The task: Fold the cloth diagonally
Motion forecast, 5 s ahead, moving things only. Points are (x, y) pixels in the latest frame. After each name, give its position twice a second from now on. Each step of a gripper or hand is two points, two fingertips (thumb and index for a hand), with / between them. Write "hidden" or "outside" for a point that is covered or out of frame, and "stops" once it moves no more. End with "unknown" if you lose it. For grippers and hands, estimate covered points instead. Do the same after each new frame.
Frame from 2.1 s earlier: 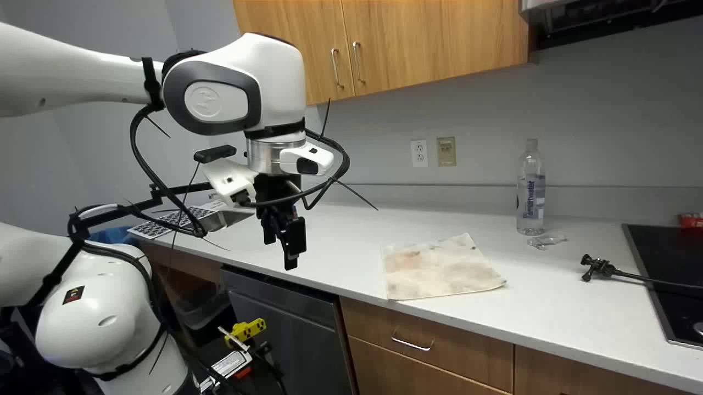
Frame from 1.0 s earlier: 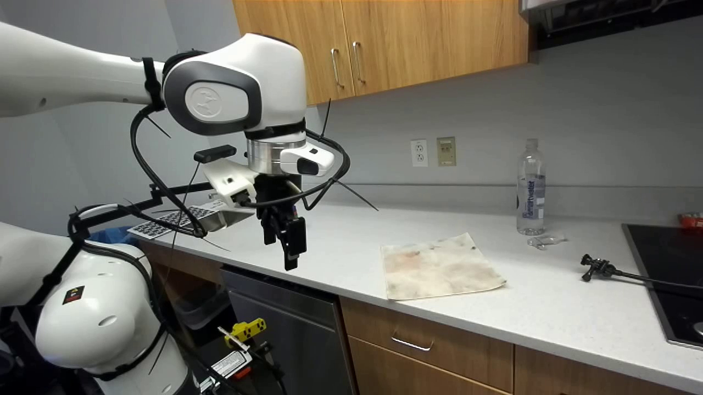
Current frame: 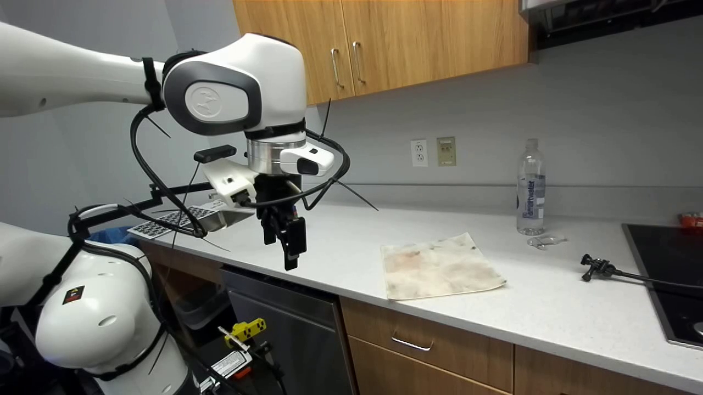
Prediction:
gripper: (291, 268)/(272, 245) (291, 268)/(272, 245) (291, 268)/(272, 245) (291, 268)/(273, 245) (291, 268)/(273, 245) (308, 219)/(287, 206) (314, 215)/(293, 203) (330, 209)/(308, 198) (374, 202)/(350, 193) (378, 204)/(353, 195) (410, 212)/(383, 207)

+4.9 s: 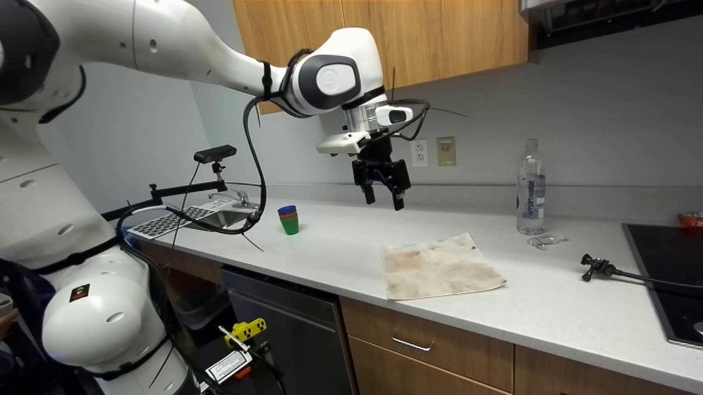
white VR controller: (1, 305) hidden hidden hidden hidden (1, 320) hidden hidden (3, 326) stops
human hand: (3, 314)/(16, 311) outside outside outside outside (3, 325)/(19, 321) (1, 328)/(14, 326) (3, 329)/(19, 327) (4, 329)/(24, 327) (7, 313)/(25, 325) (8, 319)/(25, 332)
gripper: (399, 209)/(373, 203) (431, 225)/(403, 219) (430, 222)/(402, 216) (456, 230)/(423, 224) (471, 245)/(436, 237) (478, 252)/(444, 243) (497, 271)/(464, 262) (498, 273)/(464, 264) (499, 293)/(466, 281) (505, 287)/(472, 276) (499, 285)/(467, 273)

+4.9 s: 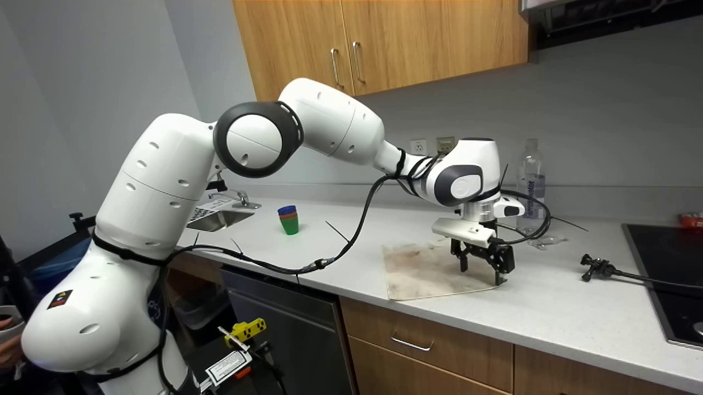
white VR controller: (7, 323) (6, 319) (7, 325) (6, 327) (4, 320) (6, 286) (12, 246) (17, 241) (19, 236) (19, 233) (25, 230)
human hand: (9, 319)/(25, 334) (8, 316)/(25, 328) (15, 323)/(26, 341) (12, 326)/(25, 342) (9, 319)/(23, 332) (9, 286)/(25, 293) (15, 245)/(33, 249) (23, 237)/(43, 242) (26, 231)/(46, 236) (28, 227)/(48, 231) (34, 225)/(55, 228)
gripper: (499, 284)/(466, 272) (510, 285)/(476, 274) (509, 285)/(479, 274) (510, 288)/(488, 280) (503, 282)/(501, 281) (503, 258)/(502, 258) (466, 245)/(465, 245) (436, 245)/(436, 245) (425, 244)/(424, 244) (411, 245)/(410, 244) (405, 243)/(404, 243)

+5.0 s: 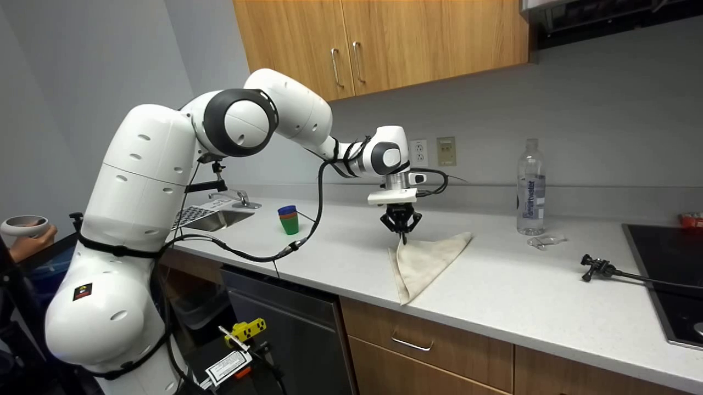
gripper: (405, 243)/(404, 243) (403, 241)/(403, 241) (402, 242)/(397, 242) (410, 242)/(390, 242) (414, 251)/(385, 251) (411, 267)/(381, 265) (420, 286)/(389, 281) (419, 297)/(392, 292) (410, 299)/(402, 297) (413, 305)/(412, 305) (418, 321)/(417, 321)

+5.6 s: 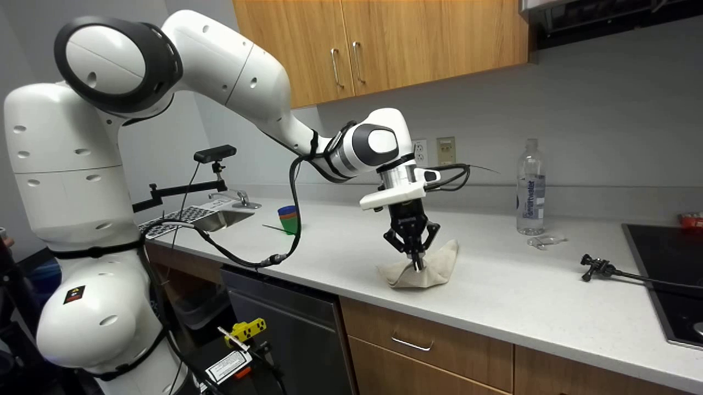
white VR controller: (1, 236) (16, 247) (26, 248) (34, 248) (42, 247) (35, 241) (6, 232) hidden hidden hidden hidden
human hand: (2, 236)/(12, 241) (14, 251)/(30, 255) (32, 253)/(52, 264) (40, 249)/(61, 258) (50, 246)/(73, 250) (38, 240)/(59, 242) (8, 234)/(27, 232) outside outside outside outside
gripper: (421, 269)/(420, 269) (430, 251)/(429, 251) (441, 245)/(440, 245) (443, 243)/(442, 243) (442, 239)/(441, 239) (450, 236)/(440, 237) (457, 231)/(430, 234) (454, 228)/(421, 232) (426, 222)/(393, 222) (407, 208)/(374, 208) (407, 210)/(375, 209)

